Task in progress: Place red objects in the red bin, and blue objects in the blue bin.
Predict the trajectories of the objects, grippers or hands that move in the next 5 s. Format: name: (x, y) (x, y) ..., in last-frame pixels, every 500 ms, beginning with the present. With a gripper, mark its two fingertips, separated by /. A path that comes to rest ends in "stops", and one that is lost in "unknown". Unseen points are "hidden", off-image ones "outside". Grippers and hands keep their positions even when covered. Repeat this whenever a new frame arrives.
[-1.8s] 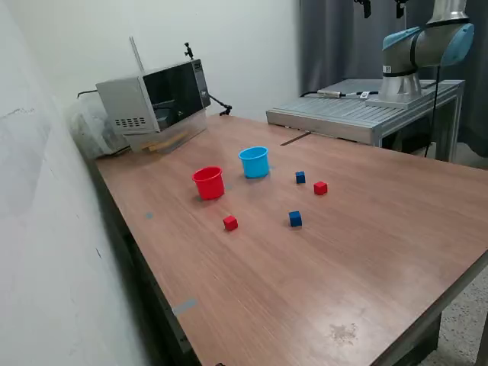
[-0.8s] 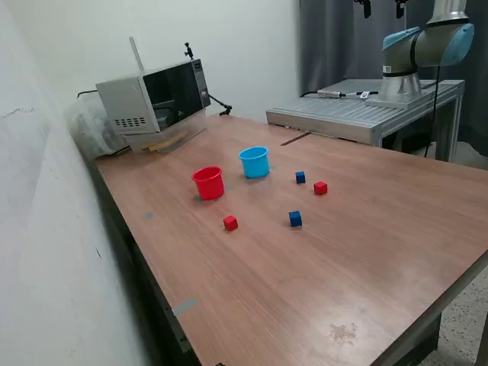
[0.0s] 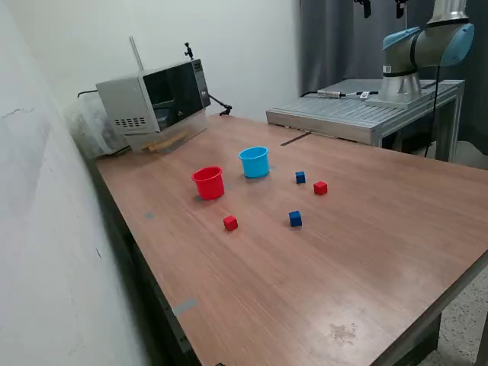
gripper: (369, 16)/(398, 16) (367, 16)/(397, 16) (355, 12)/(385, 11) (336, 27)/(361, 27) (316, 85)/(333, 92) (299, 126)/(308, 137) (300, 138)/(307, 150) (301, 151)/(308, 164) (298, 160)/(305, 173) stops

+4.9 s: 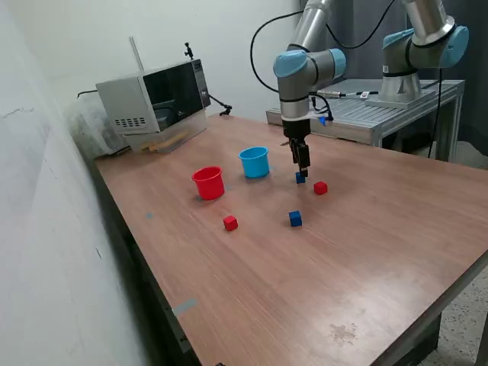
blue cube: (300, 178) (300, 177) (300, 177) (300, 177) (300, 177) (300, 177) (300, 177) (300, 177) (297, 173) (280, 154) (261, 142)
gripper: (297, 164)/(304, 177) (300, 174)/(300, 174) (300, 173)/(300, 173) (292, 147)/(292, 147) (296, 151)/(296, 151) (296, 157)/(307, 169) (298, 162)/(309, 174) (303, 174)/(303, 174) (302, 174)/(302, 174) (288, 148)/(288, 148) (261, 139)/(261, 139)

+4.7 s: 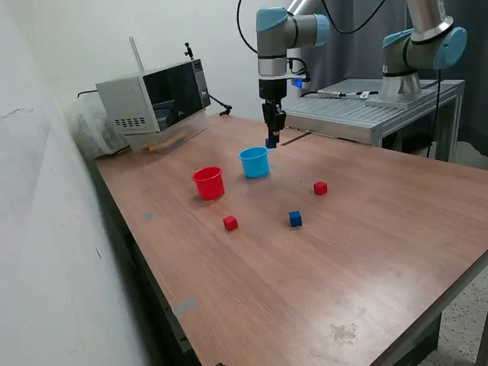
blue cube: (271, 143) (255, 142) hidden hidden hidden hidden hidden hidden hidden hidden hidden
blue cube: (295, 219) (295, 219) (295, 219) (295, 219) (295, 219) (295, 219) (295, 219) (295, 219) (295, 219) (295, 217) (290, 202)
gripper: (275, 142)/(275, 142) (258, 140)/(258, 140) (258, 142)/(258, 142) (267, 109)/(275, 116) (307, 62)/(323, 63) (311, 80)/(331, 82) (294, 149)/(311, 160) (291, 182)/(304, 199) (295, 202)/(306, 222) (292, 214)/(296, 221) (289, 216)/(289, 216)

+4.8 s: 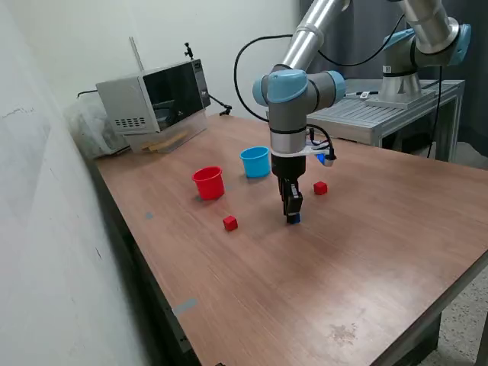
blue cube: (294, 216) (284, 181) (273, 146) (265, 134) (258, 136) (260, 138) hidden hidden hidden hidden hidden
gripper: (291, 218)/(291, 218) (288, 190)/(288, 190) (285, 138)/(285, 138) (249, 133)/(249, 133) (255, 139)/(255, 139) (258, 140)/(258, 140) (258, 140)/(258, 140) (257, 131)/(258, 142) (277, 117)/(288, 128) (315, 96)/(338, 102) (332, 114)/(359, 120)

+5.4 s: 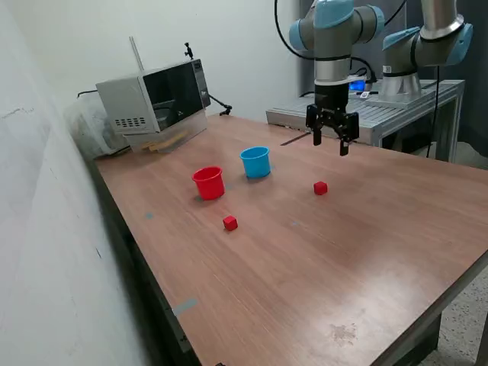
red cube: (320, 188) (320, 188) (320, 188) (320, 187) (320, 182) (320, 176) (290, 168) (253, 160) (216, 151) (210, 158) hidden
gripper: (319, 145)/(343, 155) (305, 167)/(325, 178) (306, 169)/(326, 181) (308, 173)/(329, 185) (319, 186)/(319, 186) (320, 180)/(320, 180) (315, 131)/(315, 131) (244, 118)/(244, 118) (208, 144)/(208, 144) (211, 158)/(211, 158) (209, 160)/(209, 160)

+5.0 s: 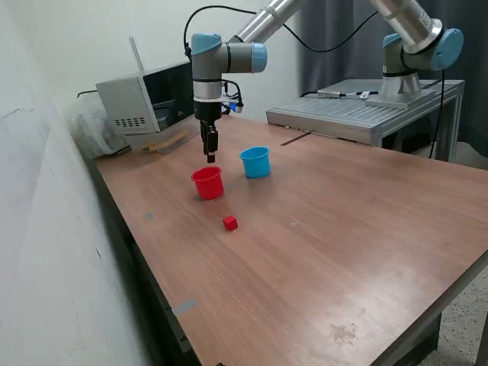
red cube: (230, 223) (230, 223) (230, 223) (230, 223) (230, 223) (230, 223) (230, 223) (230, 223) (230, 223) (230, 222) (217, 191)
gripper: (209, 160)/(209, 160) (210, 145)/(216, 156) (231, 119)/(250, 126) (247, 115)/(272, 120) (237, 161)/(261, 170) (235, 201)/(257, 213) (228, 210)/(248, 223) (223, 213)/(242, 227) (230, 223)/(230, 223) (231, 223)/(231, 223) (222, 189)/(222, 189)

